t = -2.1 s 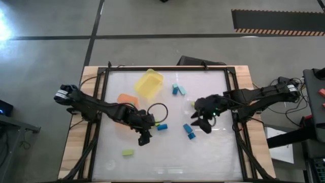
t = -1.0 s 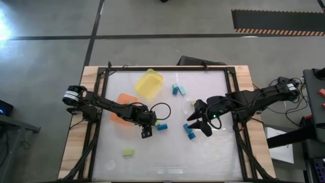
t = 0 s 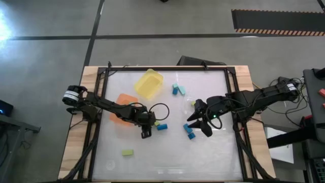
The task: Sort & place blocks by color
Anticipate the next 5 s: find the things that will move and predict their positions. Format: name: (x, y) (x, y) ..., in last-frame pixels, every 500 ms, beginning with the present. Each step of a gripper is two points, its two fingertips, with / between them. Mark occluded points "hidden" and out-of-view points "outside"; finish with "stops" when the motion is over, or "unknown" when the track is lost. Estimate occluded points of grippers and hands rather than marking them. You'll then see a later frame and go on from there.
lime green block: hidden hidden (166, 103) (172, 99) (175, 99) (176, 98) (178, 98) (183, 99) (188, 101) hidden hidden
robot's left gripper: (150, 124)/(151, 127) (159, 114)/(160, 118) (164, 101)/(165, 104) (169, 95)/(169, 99) (174, 96)/(174, 100) (174, 95)/(174, 99) (174, 95)/(174, 100) (174, 95)/(175, 103) (169, 94)/(171, 104) (151, 86)/(154, 95) (140, 83)/(143, 92)
robot's right gripper: (188, 127)/(187, 122) (186, 120)/(185, 116) (182, 112)/(182, 105) (182, 102)/(183, 93) (177, 102)/(178, 93) (177, 102)/(177, 93) (175, 101)/(175, 97) (177, 101)/(177, 97) (187, 102)/(188, 99) (191, 105)/(193, 103) (203, 107)/(205, 104)

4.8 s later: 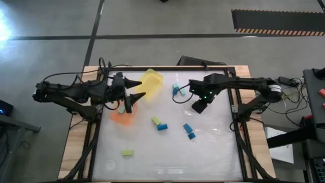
dark blue block: (162, 127) (162, 127) (162, 127) (162, 127) (162, 127) (162, 127) (162, 127) (162, 127) (162, 127) (163, 126) (164, 116)
robot's left gripper: (142, 83)/(146, 92) (140, 83)/(143, 92) (142, 84)/(146, 93) (144, 85)/(148, 94) (152, 94)/(156, 102) (163, 110)/(165, 119) (163, 118)/(164, 127) (164, 123)/(165, 132) (164, 124)/(165, 131) (164, 126)/(164, 129) (166, 115)/(167, 118)
robot's right gripper: (202, 107)/(204, 104) (204, 107)/(205, 104) (204, 108)/(205, 105) (203, 108)/(204, 103) (196, 103)/(199, 98) (193, 93)/(196, 89) stops

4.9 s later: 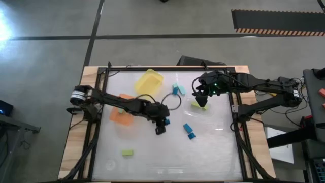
dark blue block: (165, 123) (159, 89) hidden hidden hidden hidden (145, 82) stops
robot's left gripper: (166, 120)/(167, 123) (158, 88)/(160, 90) (145, 73)/(147, 75) (147, 77)/(150, 79) (148, 80)/(150, 81) (147, 79)/(151, 82) (148, 73)/(152, 75) (144, 67)/(147, 70) (135, 64)/(137, 68) (129, 65)/(130, 69) (132, 66)/(133, 70)
robot's right gripper: (192, 94)/(195, 89) (192, 94)/(195, 89) (191, 89)/(195, 85) (191, 86)/(195, 82) (191, 86)/(195, 82) (191, 86)/(195, 82) (190, 86)/(194, 83) (183, 79)/(187, 77) (164, 90)/(169, 88) (158, 114)/(163, 112) (155, 117)/(160, 115)

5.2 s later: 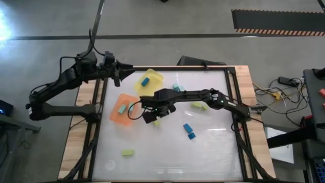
lime green block: (156, 121) (156, 121) (156, 121) (156, 120) (166, 115) (173, 111) hidden hidden (196, 110) stops
robot's left gripper: (133, 66)/(135, 70) (135, 67)/(136, 70) (135, 67)/(137, 71) (135, 67)/(137, 71) (136, 68)/(138, 71) (139, 65)/(141, 68) (141, 58)/(142, 61) (143, 57)/(145, 59) (147, 58)/(149, 60) (148, 59)/(150, 61) (149, 62)/(151, 64)
robot's right gripper: (155, 120)/(160, 117) (153, 122)/(158, 119) (154, 122)/(159, 119) (155, 121)/(158, 120) (159, 118)/(162, 115) (175, 109)/(177, 105) (190, 103)/(191, 99) (196, 108)/(197, 105) (196, 109)/(197, 106) (194, 109)/(196, 104) (189, 104)/(190, 99)

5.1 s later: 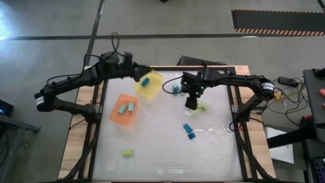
light teal block: (175, 86) (175, 86) (175, 86) (175, 86) (175, 86) (175, 86) (176, 86) hidden hidden (165, 77) (164, 76)
robot's left gripper: (150, 68)/(152, 69) (149, 92)/(151, 94) (149, 92)/(151, 94) (147, 88)/(149, 91) (142, 83)/(144, 86) (142, 81)/(144, 84) (142, 81)/(144, 84) (145, 79)/(147, 82) (152, 74)/(153, 79) (161, 75)/(162, 80) (162, 76)/(162, 82)
robot's right gripper: (188, 103)/(189, 98) (183, 92)/(185, 88) (175, 79)/(178, 77) (171, 83)/(176, 80) (172, 86)/(178, 83) (173, 86)/(177, 84) (174, 84)/(176, 83) (174, 74)/(177, 72) (169, 73)/(169, 70) (166, 77)/(166, 74) (166, 76)/(166, 73)

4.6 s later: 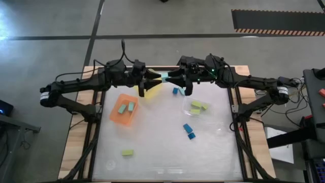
robot's left gripper: (162, 77)/(162, 81) (163, 76)/(163, 82) (168, 72)/(167, 77) (166, 72)/(165, 77) (164, 70)/(163, 77) (165, 72)/(164, 77) (165, 74)/(165, 77) (153, 87)/(154, 90) (125, 104)/(127, 107) (121, 109)/(124, 112) (122, 107)/(127, 111)
robot's right gripper: (166, 77)/(166, 74) (166, 76)/(166, 73) (164, 78)/(164, 75) (165, 77)/(164, 74) (165, 77)/(165, 73) (165, 77)/(165, 73) (165, 79)/(165, 73) (168, 81)/(168, 76) (168, 81)/(169, 76) (168, 81)/(169, 76) (170, 85)/(171, 82)

